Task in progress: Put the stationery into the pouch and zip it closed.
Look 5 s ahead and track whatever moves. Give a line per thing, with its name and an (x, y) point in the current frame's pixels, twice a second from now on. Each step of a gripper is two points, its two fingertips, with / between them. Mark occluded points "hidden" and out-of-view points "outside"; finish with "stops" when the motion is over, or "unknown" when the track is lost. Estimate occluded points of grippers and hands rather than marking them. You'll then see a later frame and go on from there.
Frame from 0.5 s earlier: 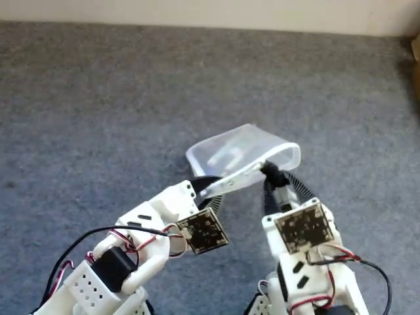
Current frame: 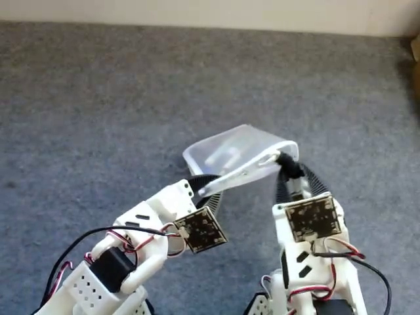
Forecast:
translucent zip pouch: (239, 157) (238, 157) (237, 157) (236, 156) (236, 157) (232, 154) (210, 134) (183, 121) (202, 185) (195, 191) (186, 198)
left gripper: (221, 176)/(222, 181) (219, 175)/(221, 180) (217, 174)/(220, 179) (216, 173)/(218, 178) (215, 173)/(218, 178) (208, 168)/(212, 173) (180, 146)/(186, 150) (145, 142)/(152, 146) (144, 174)/(167, 192) (109, 180)/(133, 196) (72, 188)/(92, 198)
right gripper: (283, 167)/(299, 163) (296, 165)/(312, 163) (309, 164)/(325, 162) (323, 163)/(339, 161) (340, 162)/(355, 159) (345, 161)/(363, 159) (285, 163)/(324, 153) (282, 163)/(318, 152) (273, 189)/(308, 171) (274, 202)/(296, 191) (276, 211)/(288, 208)

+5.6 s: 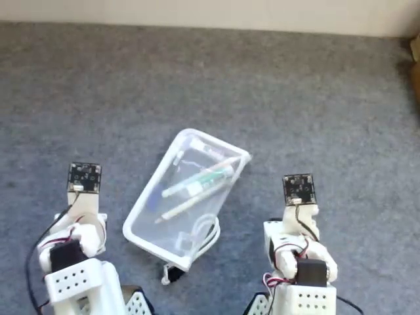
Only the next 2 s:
left gripper: (76, 211)/(88, 213) (93, 213)/(101, 215) stops

